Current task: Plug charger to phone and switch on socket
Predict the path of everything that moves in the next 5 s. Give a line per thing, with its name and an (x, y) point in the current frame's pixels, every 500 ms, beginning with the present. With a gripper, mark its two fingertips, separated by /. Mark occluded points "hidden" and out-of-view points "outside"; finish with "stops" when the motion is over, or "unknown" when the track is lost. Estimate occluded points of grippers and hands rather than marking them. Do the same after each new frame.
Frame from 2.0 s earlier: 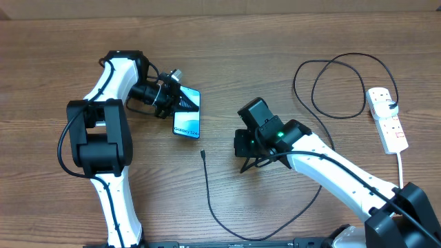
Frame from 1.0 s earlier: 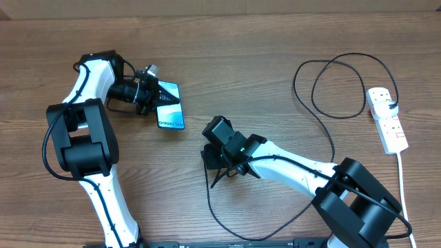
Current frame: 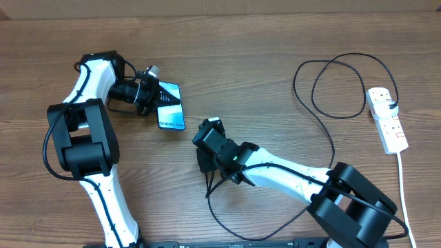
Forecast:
black charger cable: (320, 125) (320, 125) (320, 125) (320, 125) (321, 125) (323, 124) (327, 123) (330, 123) (333, 123) stops
robot's right gripper: (202, 155)/(211, 152) (200, 159)/(209, 156) (199, 155)/(205, 153) (202, 157)/(207, 155) (203, 158)/(203, 158) (235, 153)/(235, 153) (239, 141)/(239, 141) (246, 139)/(246, 139) (249, 140)/(249, 140) (258, 148)/(259, 147) (260, 148)/(260, 148)

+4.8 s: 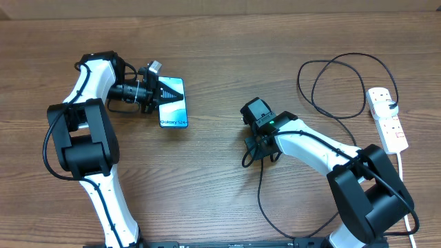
Galaxy smartphone with blue screen: (173, 102) (174, 100) (175, 96) (176, 90) stops
black charger cable: (336, 123) (334, 123) (328, 122) (321, 121) (314, 120) (311, 118) stops
robot's left gripper: (180, 96)/(180, 96) (182, 92)/(182, 92) (185, 86)/(185, 86) (190, 81)/(190, 81) stops
robot's right gripper: (261, 148)/(261, 148) (255, 160)/(255, 160) (237, 147)/(237, 147) (217, 155)/(217, 155) (193, 155)/(193, 155) (190, 144)/(190, 144) (188, 139)/(188, 139) stops

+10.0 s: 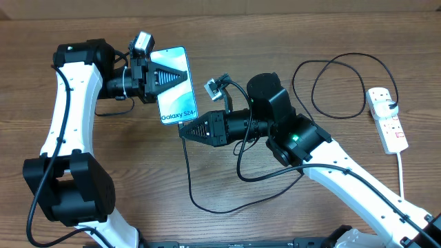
Galaxy smartphone with blue screen: (174, 85) (174, 87) (175, 89) (175, 88) (182, 91) (184, 92) (185, 93) (186, 93) (187, 95) (187, 95) (190, 99)
robot's left gripper: (188, 77)/(188, 77) (187, 77)/(187, 77) (189, 80)/(189, 80) (188, 80)/(188, 80) (194, 84)/(194, 84) (200, 86)/(200, 86) (200, 85)/(200, 85) (200, 86)/(200, 86) (203, 89)/(203, 89) stops
robot's right gripper: (183, 131)/(183, 131) (183, 129)/(183, 129) (183, 122)/(197, 121) (191, 145)/(203, 141) (191, 139)/(197, 136) (189, 142)/(193, 140) (191, 141)/(191, 141) (190, 141)/(190, 141) (192, 142)/(192, 142) (191, 142)/(191, 142) (189, 139)/(194, 138)

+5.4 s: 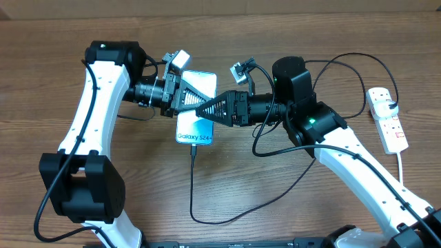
Galaxy smartphone with blue screen: (196, 107) (197, 104) (200, 101) (201, 99) (203, 101) (214, 111) (225, 114) (226, 126) (224, 125) (222, 130) (221, 130)
black charger cable: (311, 119) (312, 119) (313, 119) (313, 118) (313, 119) (317, 121) (320, 124) stops
robot's left gripper: (212, 103)/(212, 103) (213, 99)/(213, 99) (215, 95)/(215, 95) (217, 91)/(217, 91) (216, 97)/(218, 89) (202, 101)/(217, 96) (164, 106)/(194, 102) (155, 106)/(187, 103) stops
robot's right gripper: (199, 112)/(212, 113) (202, 114)/(208, 115) (202, 111)/(205, 112) (204, 114)/(204, 114) (205, 115)/(205, 115) (218, 124)/(218, 124) (227, 128)/(227, 128) (228, 139)/(228, 139) (225, 137)/(225, 137) (224, 142)/(224, 142) (224, 142)/(224, 142)

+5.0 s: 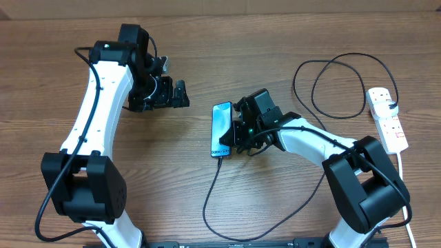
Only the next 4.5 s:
robot's right gripper: (224, 142)/(224, 142) (222, 142)/(222, 142) (222, 142)/(228, 143) (222, 143)/(233, 143) (221, 142)/(234, 143) (214, 140)/(237, 141) (212, 140)/(237, 141) (229, 143)/(229, 143) (245, 131)/(245, 131) (258, 101)/(258, 101)

